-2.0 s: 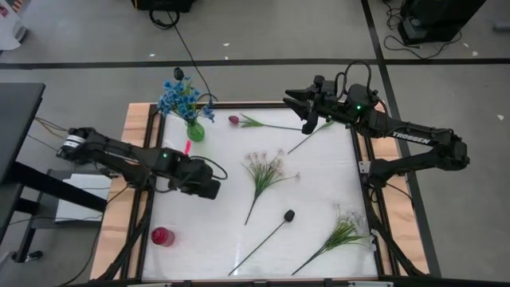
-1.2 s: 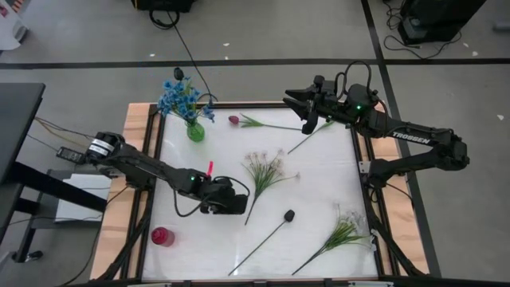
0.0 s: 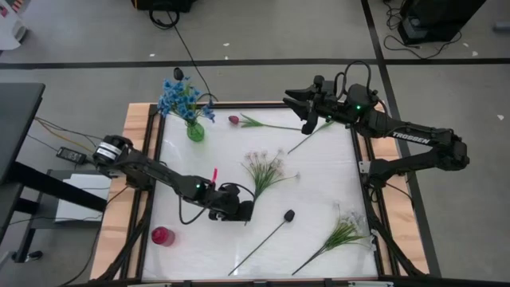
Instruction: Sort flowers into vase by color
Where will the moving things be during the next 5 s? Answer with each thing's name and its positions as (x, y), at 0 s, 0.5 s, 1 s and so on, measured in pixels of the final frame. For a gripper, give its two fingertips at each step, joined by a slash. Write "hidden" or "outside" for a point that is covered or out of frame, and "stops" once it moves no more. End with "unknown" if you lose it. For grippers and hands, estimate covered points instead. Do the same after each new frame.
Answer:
robot's left gripper: (244, 218)/(251, 218) (259, 209)/(264, 210) (276, 213)/(280, 217) (268, 220)/(272, 224) (273, 233)/(275, 237) (270, 236)/(272, 240) (269, 237)/(270, 241) (266, 237)/(266, 239) (274, 227)/(276, 234) (276, 229)/(277, 235) (276, 232)/(276, 232)

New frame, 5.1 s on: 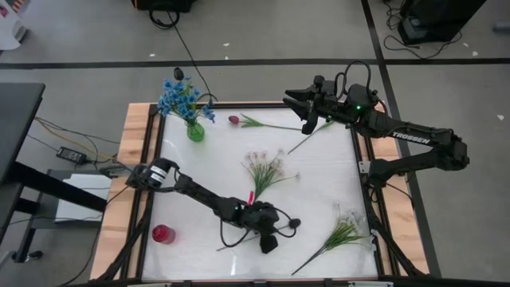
black tulip: (261, 235) (262, 199) (264, 163) (260, 147) (234, 139) (194, 120) (176, 116) (168, 112) (172, 110) (177, 109) (185, 108)
robot's left gripper: (276, 231)/(276, 231) (274, 202)/(274, 202) (275, 153)/(275, 154) (272, 128)/(273, 128) (246, 124)/(246, 124) (202, 102)/(203, 103) (178, 111)/(178, 111) (168, 106)/(168, 106) (172, 104)/(172, 104) (179, 102)/(179, 103) (185, 102)/(185, 103)

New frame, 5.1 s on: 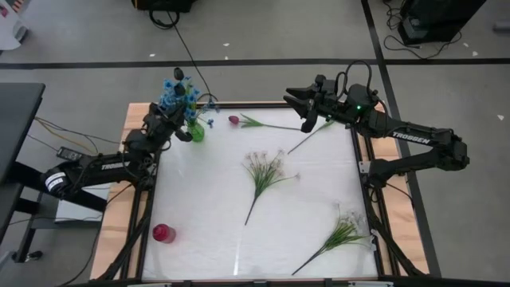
black tulip: (186, 108) (186, 110) (188, 110) (194, 113) (201, 101) stops
robot's left gripper: (186, 102)/(187, 103) (194, 110)/(197, 114) (201, 120)/(205, 126) (193, 128)/(198, 135) (184, 116)/(191, 123) (171, 122)/(178, 129) (159, 137)/(166, 142) (160, 147)/(167, 150) (167, 142)/(174, 144) (199, 149)/(204, 154) (217, 162)/(222, 167)
robot's right gripper: (284, 97)/(286, 90) (284, 97)/(286, 90) (284, 97)/(286, 90) (284, 97)/(286, 90) (284, 97)/(286, 90) (284, 97)/(286, 90) (284, 97)/(286, 90) (284, 97)/(286, 90) (285, 97)/(285, 94) (277, 132)/(275, 128) (268, 175)/(270, 173)

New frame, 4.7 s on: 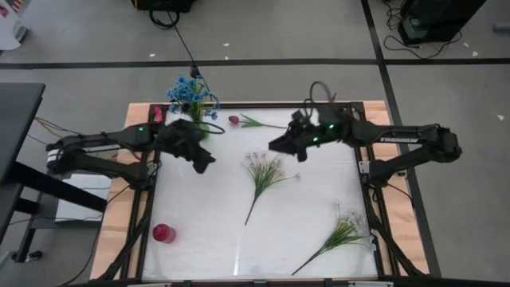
white flower bunch: (335, 238) (335, 238) (335, 238) (335, 238) (335, 238) (323, 221) (318, 214) (314, 210) (298, 195) (263, 162) (236, 140)
robot's left gripper: (210, 154)/(215, 160) (220, 166)/(225, 172) (224, 173)/(227, 181) (222, 185)/(222, 194) (220, 189)/(221, 197) (220, 188)/(221, 197) (225, 188)/(226, 196) (225, 187)/(226, 195) (220, 177)/(221, 186) (218, 164)/(217, 172) (228, 153)/(226, 163)
robot's right gripper: (269, 148)/(269, 145) (277, 196)/(282, 194) (299, 225)/(308, 227) (319, 247)/(334, 248) (326, 252)/(342, 251) (313, 235)/(327, 233) (300, 213)/(314, 218) (300, 207)/(313, 212) (310, 206)/(312, 207) (265, 172)/(266, 172) (232, 149)/(232, 148)

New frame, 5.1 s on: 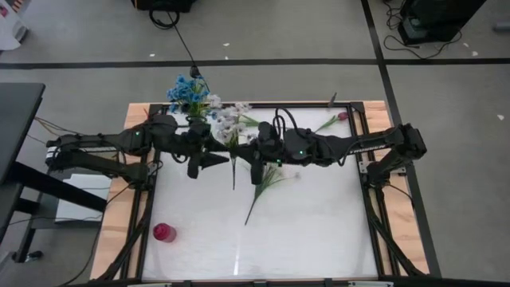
white flower bunch: (231, 136) (231, 136) (214, 133) (177, 155) (148, 180) (137, 201) (137, 209) (145, 209) (152, 210) (160, 208) (167, 206)
red glass vase: (164, 233) (164, 233) (164, 232) (164, 232) (164, 232) (164, 232) (164, 232) (165, 232) (165, 231) (173, 228) (180, 226)
robot's left gripper: (231, 150)/(229, 159) (241, 155)/(240, 159) (226, 152)/(226, 153) (190, 172)/(190, 173) (164, 202)/(164, 203) (152, 221)/(151, 222) (160, 227)/(160, 228) (161, 224)/(161, 225) (169, 221)/(169, 222) (178, 210)/(178, 211) (185, 201)/(186, 205)
robot's right gripper: (230, 151)/(231, 150) (230, 154)/(230, 153) (242, 135)/(245, 127) (261, 117)/(266, 111) (258, 124)/(264, 119) (256, 133)/(262, 130) (258, 134)/(263, 132) (258, 137)/(263, 134) (256, 138)/(262, 134) (254, 134)/(259, 129) (257, 131)/(261, 126)

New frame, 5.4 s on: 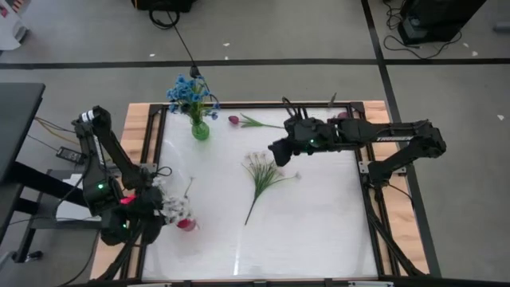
white flower bunch: (173, 205) (182, 203) stops
pale pink flower bunch: (263, 179) (263, 179) (263, 179) (263, 178) (263, 171) (255, 166) (251, 141) (239, 128) (219, 126) (217, 122) (215, 124)
robot's left gripper: (178, 209)/(179, 219) (156, 219)/(156, 230) (142, 217)/(142, 227) (141, 207)/(140, 218) (142, 203)/(142, 214) (148, 202)/(147, 212) (159, 170)/(157, 179) (164, 149)/(163, 160) (197, 153)/(199, 166) (218, 138)/(222, 149) (221, 140)/(222, 141)
robot's right gripper: (268, 147)/(273, 144) (265, 178)/(270, 179) (258, 192)/(265, 193) (255, 180)/(267, 184) (266, 174)/(267, 174) (257, 172)/(257, 172) (254, 151)/(254, 151) (242, 141)/(242, 141) (221, 137)/(221, 137) stops

